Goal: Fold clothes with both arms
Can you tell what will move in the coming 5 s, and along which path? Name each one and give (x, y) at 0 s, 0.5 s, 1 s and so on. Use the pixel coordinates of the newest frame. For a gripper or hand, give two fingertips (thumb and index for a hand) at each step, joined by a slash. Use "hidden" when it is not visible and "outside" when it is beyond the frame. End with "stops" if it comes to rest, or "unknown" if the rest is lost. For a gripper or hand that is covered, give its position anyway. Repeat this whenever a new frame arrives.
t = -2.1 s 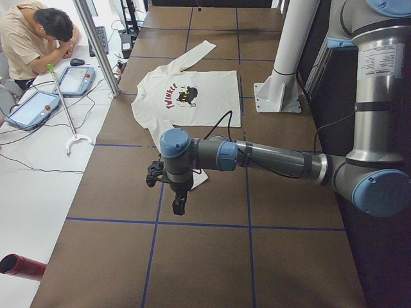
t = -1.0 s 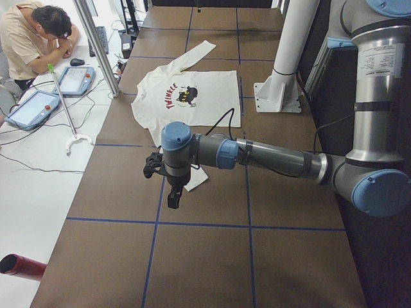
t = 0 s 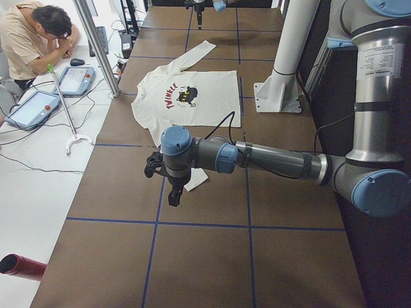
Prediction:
hand on the left: (66, 38)/(71, 40) (73, 40)/(78, 41) (79, 42)/(86, 44) (80, 43)/(88, 46) (78, 42)/(85, 44) (76, 41)/(82, 43) (73, 39)/(80, 44) stops
hand on the right: (67, 51)/(64, 57) (71, 50)/(69, 56) (75, 50)/(73, 55) stops
robot's left gripper: (177, 203)/(185, 182) (174, 206)/(183, 186) (174, 207)/(183, 186) (173, 206)/(182, 185) (173, 206)/(183, 186) (173, 206)/(183, 185) (172, 203)/(180, 182) (170, 202)/(179, 181) (169, 201)/(178, 181) (168, 200)/(178, 179) (174, 190)/(180, 170)
robot's right gripper: (200, 29)/(199, 24) (205, 38)/(204, 33) (206, 42)/(206, 37) (207, 43)/(207, 41) (205, 42)/(205, 42) (203, 40)/(203, 40) (194, 41)/(194, 41) (184, 61)/(184, 61) (179, 103)/(179, 103) (181, 113)/(181, 113) (172, 106)/(176, 101)

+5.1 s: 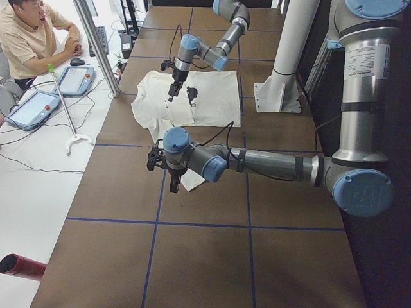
hand on the left: (73, 38)/(80, 41) (74, 38)/(80, 40) (74, 37)/(81, 40) (76, 38)/(83, 40) (78, 40)/(85, 41) (77, 40)/(85, 41) (77, 40)/(84, 41) (75, 38)/(82, 40) (70, 36)/(76, 39) (64, 37)/(69, 40) (69, 40)/(76, 44)
robot's left gripper: (176, 189)/(181, 170) (186, 189)/(188, 171) (185, 194)/(186, 179) (186, 192)/(188, 179) (189, 192)/(190, 182) (189, 185)/(189, 185) (182, 151)/(182, 150) (170, 92)/(170, 92) (178, 71)/(178, 71) (183, 68)/(183, 68) (184, 66)/(183, 64)
robot's right gripper: (171, 102)/(176, 97) (169, 70)/(176, 67) (172, 59)/(177, 56) (172, 59)/(177, 55) (172, 58)/(177, 55) (172, 58)/(178, 55) (173, 49)/(179, 46) (179, 35)/(183, 31) (182, 29)/(185, 24) (186, 27)/(188, 22) (187, 27)/(189, 22)

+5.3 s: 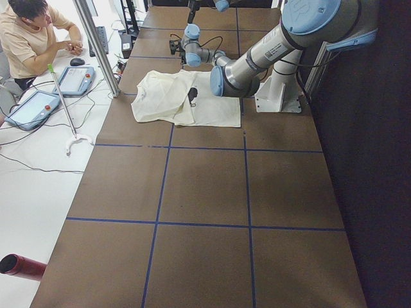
hand on the left: (72, 42)/(81, 47) (68, 38)/(76, 43) (69, 36)/(77, 44) (66, 33)/(74, 40) (62, 29)/(69, 36) (61, 31)/(68, 38) (54, 36)/(60, 43) (37, 40)/(43, 46) (21, 44)/(27, 49) (12, 44)/(18, 47) (10, 39)/(16, 40)
hand on the right: (72, 49)/(76, 55) (70, 49)/(73, 55) (69, 48)/(73, 53) (70, 49)/(73, 54) (70, 49)/(74, 55) (69, 49)/(72, 55) (58, 46)/(61, 50) (40, 42)/(40, 43) (22, 37)/(20, 35) (13, 34)/(9, 30) (12, 33)/(8, 29)
robot's left gripper: (182, 64)/(181, 58) (182, 80)/(181, 72) (184, 95)/(184, 86) (184, 97)/(184, 89) (185, 98)/(184, 89) (185, 98)/(184, 89) (191, 103)/(189, 94) (218, 117)/(215, 109) (236, 127)/(232, 121) (242, 130)/(238, 125) (240, 127)/(239, 126)
robot's right gripper: (188, 30)/(191, 25) (200, 49)/(204, 45) (223, 68)/(227, 64) (234, 73)/(237, 69) (234, 73)/(237, 70) (235, 72)/(236, 72) stops

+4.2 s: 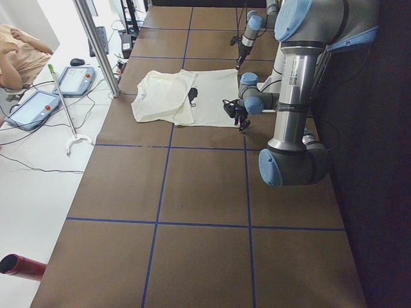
hand on the left: (13, 46)/(19, 51) (11, 42)/(17, 43) (9, 37)/(15, 36) (8, 37)/(13, 35) (6, 38)/(12, 36) (4, 38)/(9, 38) (4, 39)/(9, 38) (4, 40)/(10, 39) stops
robot's left gripper: (240, 130)/(236, 124) (241, 128)/(238, 124) (240, 127)/(240, 127) (240, 126)/(239, 126) (242, 129)/(238, 124) (242, 129)/(239, 125) (242, 126)/(241, 126) (241, 121)/(241, 121) (248, 109)/(248, 109) (231, 98)/(231, 98) (187, 102)/(187, 101)
robot's right gripper: (237, 70)/(237, 70) (237, 70)/(237, 70) (237, 69)/(237, 69) (237, 69)/(237, 69) (236, 69)/(236, 69) (236, 69)/(236, 69) (236, 69)/(236, 68) (236, 68)/(236, 68) (240, 61)/(240, 61) (230, 57)/(230, 57) (197, 61)/(197, 61)

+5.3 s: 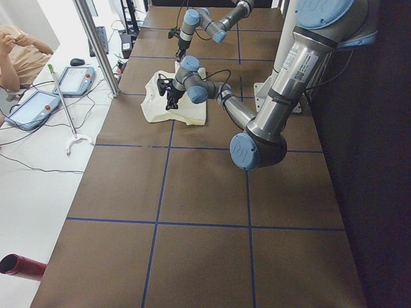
cream long-sleeve shirt: (175, 98) (173, 97) (171, 97) (171, 98) (171, 99) (171, 99) (171, 99) (171, 99) (171, 99) (177, 95) (202, 81)
hand on the right: (13, 39)/(8, 37) (13, 38)/(9, 36) (13, 37)/(9, 34) (13, 35)/(10, 31) (13, 32)/(11, 28) (13, 31)/(11, 27) (13, 31)/(11, 28) (13, 31)/(10, 27) (13, 32)/(10, 28) (14, 35)/(12, 33) (17, 39)/(18, 44)
robot's left gripper: (168, 109)/(168, 109) (155, 117)/(155, 117) (152, 122)/(152, 122) (151, 123)/(151, 122) (152, 125)/(151, 118) stops
robot's right gripper: (179, 62)/(179, 62) (167, 66)/(167, 66) (162, 66)/(162, 66) (163, 69)/(163, 68) (168, 66)/(169, 65) (186, 63)/(188, 60) (194, 69)/(197, 66) (195, 71)/(198, 68) (196, 71)/(197, 70) (201, 64)/(202, 64) (236, 52)/(236, 52)

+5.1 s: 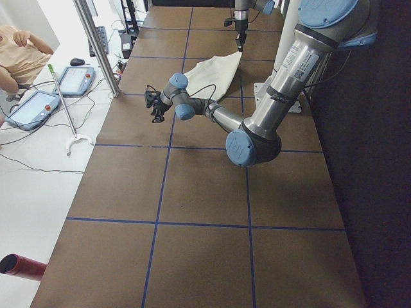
cream long-sleeve shirt: (205, 80) (214, 80) (217, 80) (217, 80) (217, 80) (217, 80) (217, 80) (207, 86) (196, 92) (190, 95) (189, 96)
hand on the left: outside outside outside outside (1, 40)/(3, 38) (1, 40)/(3, 38) (1, 40)/(3, 38) (1, 42)/(4, 43) (2, 43)/(6, 47) stops
hand on the right: (17, 39)/(19, 46) (16, 39)/(18, 45) (16, 37)/(13, 41) (15, 36)/(11, 39) (14, 36)/(10, 38) (16, 37)/(13, 42) (15, 37)/(12, 41) (16, 36)/(12, 40) stops
robot's left gripper: (153, 122)/(152, 115) (165, 106)/(164, 98) (196, 98)/(193, 91) (212, 104)/(208, 97) (213, 107)/(210, 101) (212, 109)/(209, 104) (210, 108)/(209, 106) (193, 106)/(193, 106) (160, 100)/(160, 100) (154, 100)/(152, 94) (164, 95)/(163, 88)
robot's right gripper: (240, 52)/(241, 52) (250, 55)/(252, 52) (216, 47)/(224, 45) (197, 47)/(204, 45) (195, 49)/(201, 46) (195, 49)/(201, 46) (195, 49)/(201, 46) (195, 49)/(201, 47) (192, 50)/(199, 48) (192, 57)/(199, 55) (207, 73)/(212, 69)

